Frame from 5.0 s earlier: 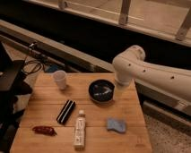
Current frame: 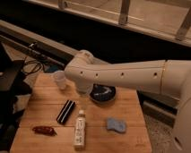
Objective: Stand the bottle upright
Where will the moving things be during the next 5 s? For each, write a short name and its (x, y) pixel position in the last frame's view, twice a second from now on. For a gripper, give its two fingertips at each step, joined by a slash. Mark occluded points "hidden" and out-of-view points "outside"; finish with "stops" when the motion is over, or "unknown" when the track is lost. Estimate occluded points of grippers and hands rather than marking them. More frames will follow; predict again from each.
robot's right gripper: (83, 109)/(86, 88) (80, 111)/(83, 89) (79, 111)/(81, 90) (78, 111)/(81, 90) (77, 111)/(90, 95) (76, 113)/(90, 97) (75, 115)/(88, 98) (74, 116)/(87, 99) (74, 117)/(86, 100) (74, 116)/(91, 104) (75, 119)/(93, 109)

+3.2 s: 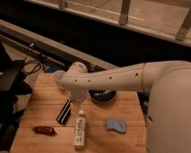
white labeled plastic bottle: (80, 131) (80, 131) (80, 131) (80, 131) (80, 131) (80, 130) (81, 128) (82, 126) (82, 123) (83, 121) (84, 119)
robot's right gripper: (75, 115)/(87, 98) (74, 117)/(86, 100) (74, 116)/(88, 101) (75, 117)/(93, 106) (75, 120)/(92, 110) (74, 119)/(91, 109) (75, 120)/(89, 112) (79, 117)/(83, 115) (77, 112)/(79, 111) (75, 112)/(82, 107) (76, 107)/(81, 103)

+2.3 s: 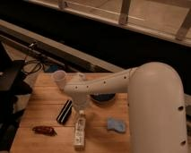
white labeled plastic bottle: (80, 131) (80, 129) (81, 126) (82, 124) (83, 122) (83, 120) (84, 117) (85, 115) (86, 113) (87, 111) (86, 108)
robot's right gripper: (74, 119)/(92, 109) (74, 119)/(91, 110) (77, 119)/(85, 114) (79, 114)/(80, 114) (76, 111)/(80, 108) (76, 108)/(80, 105) (76, 104)/(80, 101) (76, 102)/(80, 98) (75, 98)/(79, 95) (75, 95)/(79, 92) (75, 93)/(79, 89)

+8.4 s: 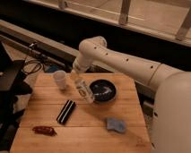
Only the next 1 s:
white labeled plastic bottle: (84, 90) (80, 86) (76, 83)
robot's right gripper: (72, 79)/(75, 75) (66, 76)/(69, 73) (66, 73)/(69, 69)

